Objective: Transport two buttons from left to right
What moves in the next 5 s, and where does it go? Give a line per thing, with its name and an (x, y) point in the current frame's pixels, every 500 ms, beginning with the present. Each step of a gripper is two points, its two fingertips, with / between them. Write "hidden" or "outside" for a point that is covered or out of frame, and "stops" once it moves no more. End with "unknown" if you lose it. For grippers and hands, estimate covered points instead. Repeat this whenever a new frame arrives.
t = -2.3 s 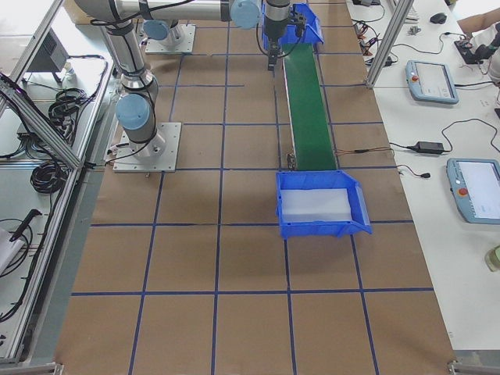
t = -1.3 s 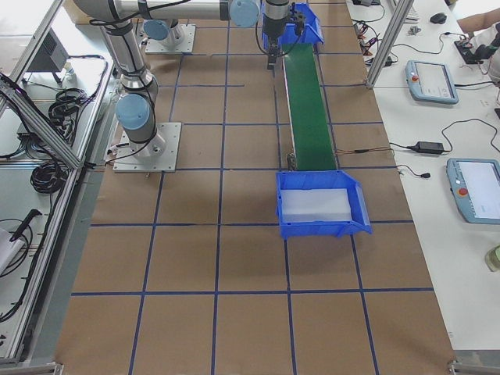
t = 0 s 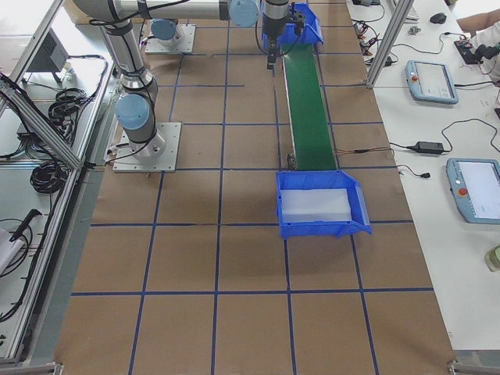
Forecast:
red-capped push button: hidden hidden hidden hidden hidden hidden hidden hidden (302, 51) (300, 55) (298, 64)
robot's left gripper: outside/(281, 3) (292, 7)/(280, 11) (289, 17)/(277, 19) (286, 26)/(274, 27) (282, 31)/(273, 31) (283, 26)/(277, 27) (286, 10)/(280, 12) (289, 11)/(286, 15) (300, 36)/(300, 41) (297, 57)/(299, 62) (296, 63)/(298, 68)

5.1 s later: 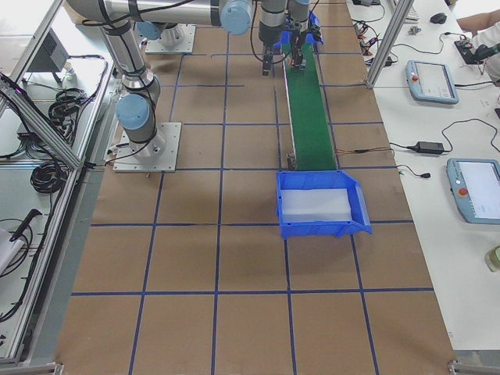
red-capped push button: (298, 65) (298, 67) (299, 68) (299, 70) (300, 72) (300, 74) (300, 76) (300, 77) (301, 79) stops
yellow-capped push button: hidden hidden hidden hidden hidden hidden hidden hidden hidden (296, 11) (299, 27)
robot's left gripper: (296, 63)/(298, 68) (296, 55)/(300, 65) (301, 28)/(304, 38) (309, 7)/(306, 16) (311, 3)/(301, 11) (311, 14)/(297, 18) (304, 26)/(291, 28) (301, 31)/(289, 32) (299, 27)/(293, 27) (297, 10)/(293, 12) (299, 23)/(298, 26)

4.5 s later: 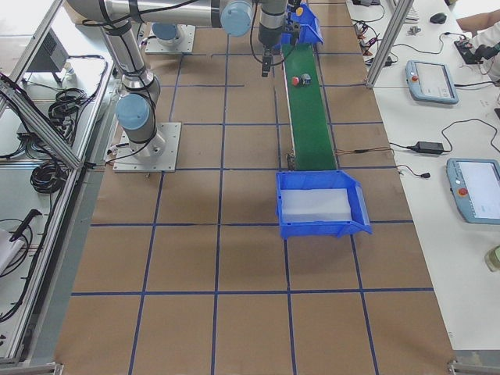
red-capped push button: (301, 80) (301, 81) (301, 83) (302, 85) (302, 87) (302, 89) (303, 91) (303, 93) (303, 95) stops
yellow-capped push button: (296, 11) (299, 27) (301, 43) (301, 49) (300, 53) (299, 56) hidden hidden hidden hidden hidden
robot's left gripper: (297, 10)/(293, 12) (299, 23)/(298, 26) (300, 45)/(301, 49) (299, 49)/(300, 53) (298, 38)/(301, 48) (279, 6)/(281, 16) outside/(266, 1) outside stops
robot's right gripper: (266, 60)/(265, 76) (265, 60)/(264, 76) (265, 61)/(264, 77) (265, 61)/(264, 77) (265, 61)/(264, 77) (271, 61)/(271, 77) (290, 71)/(292, 87) (302, 83)/(305, 98) (307, 86)/(310, 100) (309, 85)/(313, 99) (308, 90)/(312, 103)

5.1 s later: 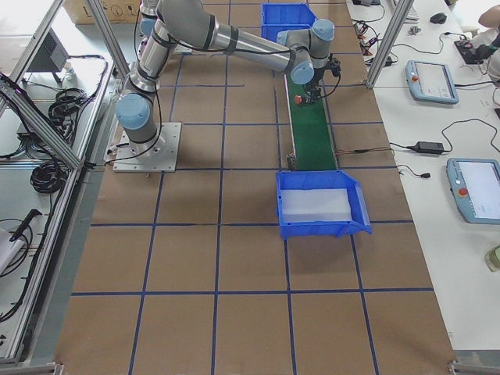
red-capped push button: (304, 99) (305, 100) (311, 103) (315, 124) (317, 139) (315, 171) (314, 203) (312, 212) stops
robot's right gripper: (308, 91)/(312, 103) (310, 94)/(312, 100) (317, 91)/(319, 97) (325, 113)/(327, 120) (323, 146)/(326, 155) (317, 183)/(320, 192) (319, 202)/(321, 211) (318, 202)/(320, 213) (325, 173)/(331, 195) (326, 125)/(335, 144) (310, 89)/(318, 106)

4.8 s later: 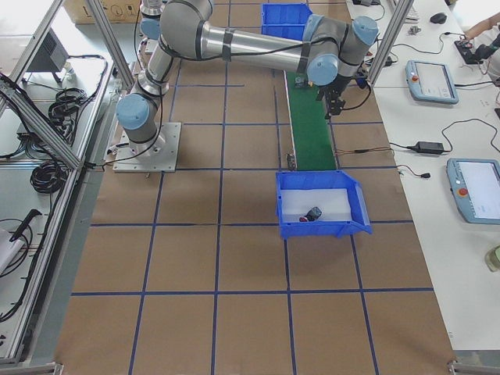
yellow-capped push button: (304, 82) (304, 85) (304, 87) (305, 89) (305, 91) (305, 93) (306, 95) (306, 97) (306, 99) stops
robot's right gripper: (319, 101)/(327, 118) (301, 87)/(308, 104) (296, 92)/(302, 108) (296, 94)/(302, 110) (297, 95)/(304, 111) stops

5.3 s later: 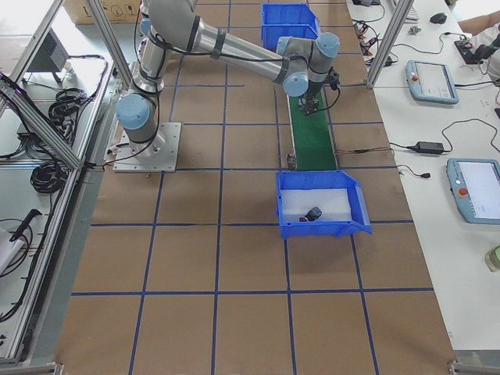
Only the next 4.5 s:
yellow-capped push button: (307, 104) (307, 106) (308, 108) (309, 109) (312, 107) (315, 106) (316, 117) (316, 129) (316, 135) (316, 141)
robot's right gripper: (301, 98)/(307, 114) (303, 98)/(309, 115) (302, 99)/(307, 115) (304, 104)/(307, 115) (308, 101)/(310, 108) (312, 104)/(315, 111) (313, 115)/(316, 123) (312, 125)/(315, 134) (312, 132)/(315, 140) (312, 138)/(315, 146)

